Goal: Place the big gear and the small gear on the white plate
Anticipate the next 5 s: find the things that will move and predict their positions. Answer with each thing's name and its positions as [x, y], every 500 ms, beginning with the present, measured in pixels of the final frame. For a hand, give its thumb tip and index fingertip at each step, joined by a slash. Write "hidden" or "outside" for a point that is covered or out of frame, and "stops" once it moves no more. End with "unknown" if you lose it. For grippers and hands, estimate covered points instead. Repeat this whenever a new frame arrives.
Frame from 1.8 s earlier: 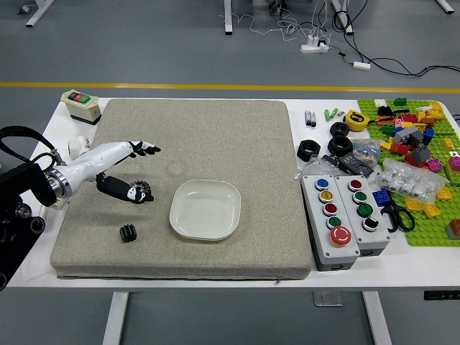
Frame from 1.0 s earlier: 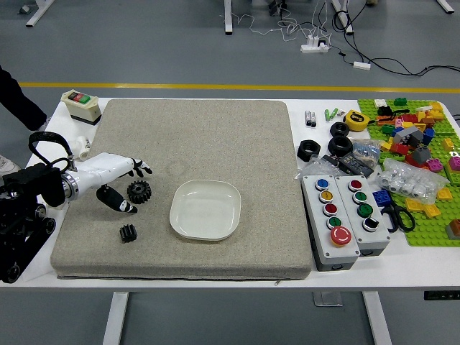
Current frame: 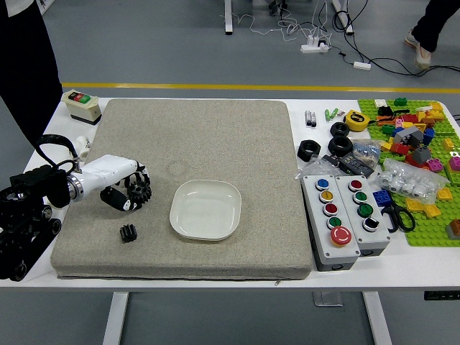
big black gear: [139, 192] [154, 187] [200, 191] [208, 203] [213, 211] [218, 215] stops
white and black robot hand: [140, 206]/[147, 183] [154, 200]/[163, 177] [198, 206]/[211, 181] [207, 217]/[220, 194] [197, 214]/[210, 180] [175, 215]/[191, 170] [148, 240]/[161, 201] [140, 243]/[148, 219] [135, 237]/[142, 226] [133, 228]/[141, 223] [137, 228]/[147, 217]

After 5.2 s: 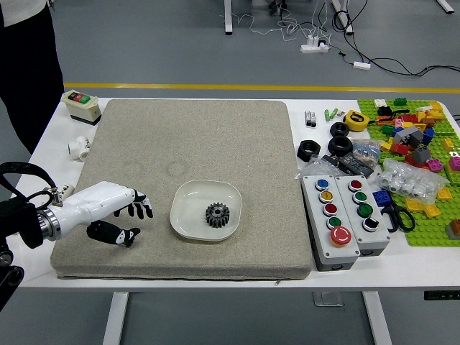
small black gear: [126, 238] [126, 238] [126, 237] [125, 237] [125, 238] [125, 238] [125, 238] [125, 238] [125, 236] [139, 213] [174, 191]
white and black robot hand: [139, 231]/[152, 216] [132, 252]/[154, 219] [128, 242]/[144, 221] [126, 244]/[142, 230] [124, 245]/[140, 232] [119, 256]/[145, 225] [119, 251]/[141, 226] [123, 247]/[137, 234] [123, 245]/[137, 233] [137, 221]/[151, 208] [172, 200]/[185, 187]

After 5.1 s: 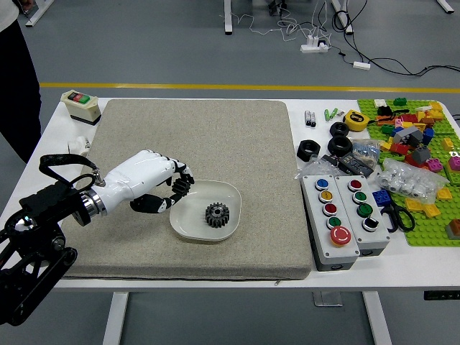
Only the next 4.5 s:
small black gear: [181, 187] [195, 196] [203, 196] stops
white and black robot hand: [179, 196]/[192, 183] [191, 220]/[206, 190] [194, 216]/[206, 166] [182, 172]/[177, 126] [129, 133]/[127, 114] [70, 115]/[90, 117] [57, 118]/[82, 121] [59, 121]/[84, 124] [59, 123]/[84, 124] [58, 120]/[81, 121]

